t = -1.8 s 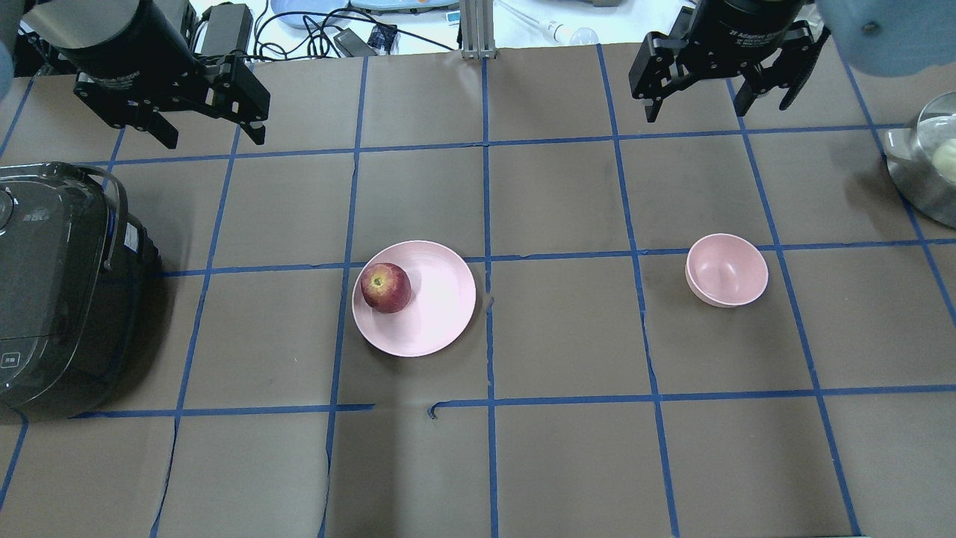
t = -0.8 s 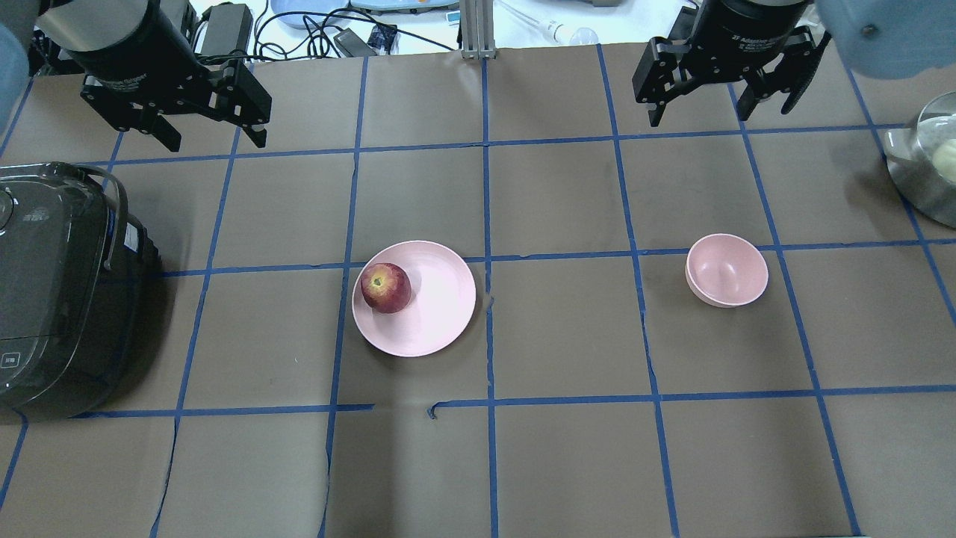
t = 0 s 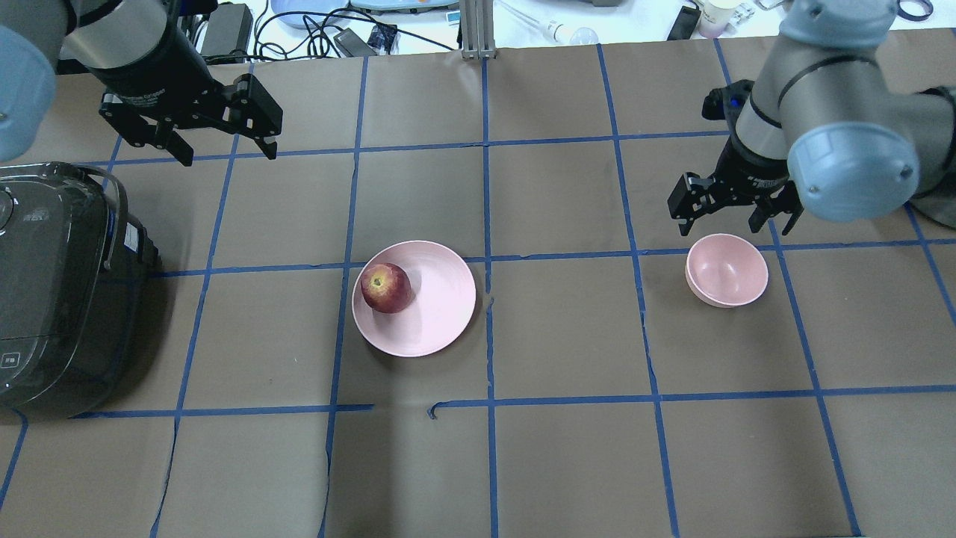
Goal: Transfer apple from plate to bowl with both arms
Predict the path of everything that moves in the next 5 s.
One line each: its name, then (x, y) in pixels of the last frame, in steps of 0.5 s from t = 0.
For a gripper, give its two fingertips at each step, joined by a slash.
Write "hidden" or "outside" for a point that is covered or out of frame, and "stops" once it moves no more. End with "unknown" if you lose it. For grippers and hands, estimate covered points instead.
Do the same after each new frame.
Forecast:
red apple: (385, 287) (385, 287) (385, 287) (385, 287) (385, 287) (387, 288) (388, 288) (386, 277) (416, 246) (486, 240) (541, 254)
small pink bowl: (726, 271) (726, 271) (726, 271) (714, 261) (699, 250) (649, 263) (594, 279) (587, 280) stops
robot's left gripper: (194, 159)/(271, 152) (217, 172)/(290, 164) (288, 215)/(354, 205) (326, 264)/(384, 252) (348, 278)/(402, 265) (360, 286)/(412, 274) (367, 286)/(410, 277) (363, 274)/(406, 263) (394, 243)/(437, 225) (456, 240)/(500, 220) (520, 255)/(563, 232)
robot's right gripper: (686, 227)/(750, 225) (670, 267)/(726, 267) (674, 277)/(707, 276) (691, 270)/(693, 270) (658, 252)/(661, 251) (583, 268)/(586, 268) (552, 282)/(556, 281) (533, 244)/(584, 240) (597, 148)/(668, 150) (640, 106)/(720, 112) (642, 98)/(724, 106)

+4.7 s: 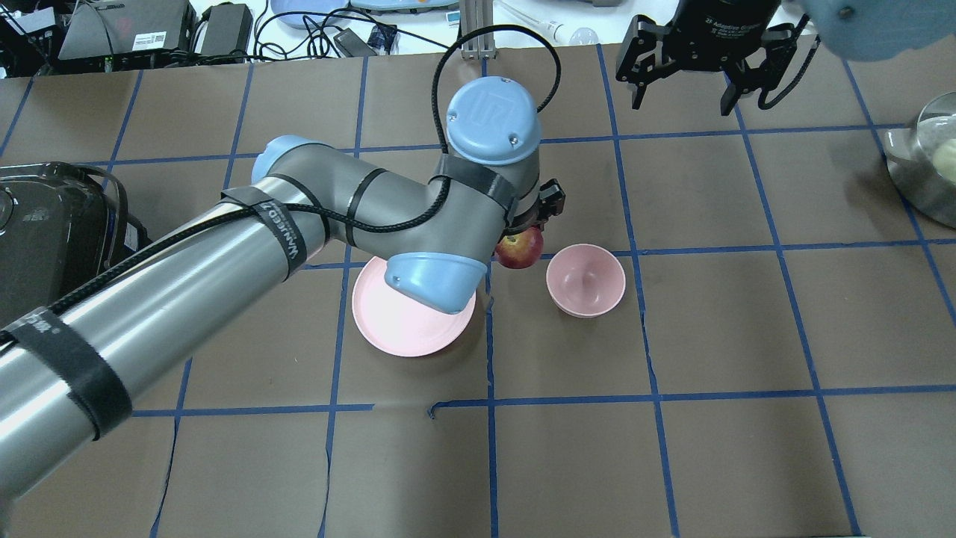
red apple: (518, 245) (557, 260) (575, 269) (578, 272) (590, 279) (589, 282) (582, 285) stops
robot's left gripper: (490, 247)/(534, 224) (531, 262)/(573, 239) (550, 273)/(590, 249) (554, 276)/(592, 251) (550, 279)/(594, 250) (546, 273)/(594, 243) (468, 242)/(519, 217) (336, 187)/(394, 173) (191, 148)/(265, 142) (145, 128)/(229, 122) (159, 133)/(241, 125)

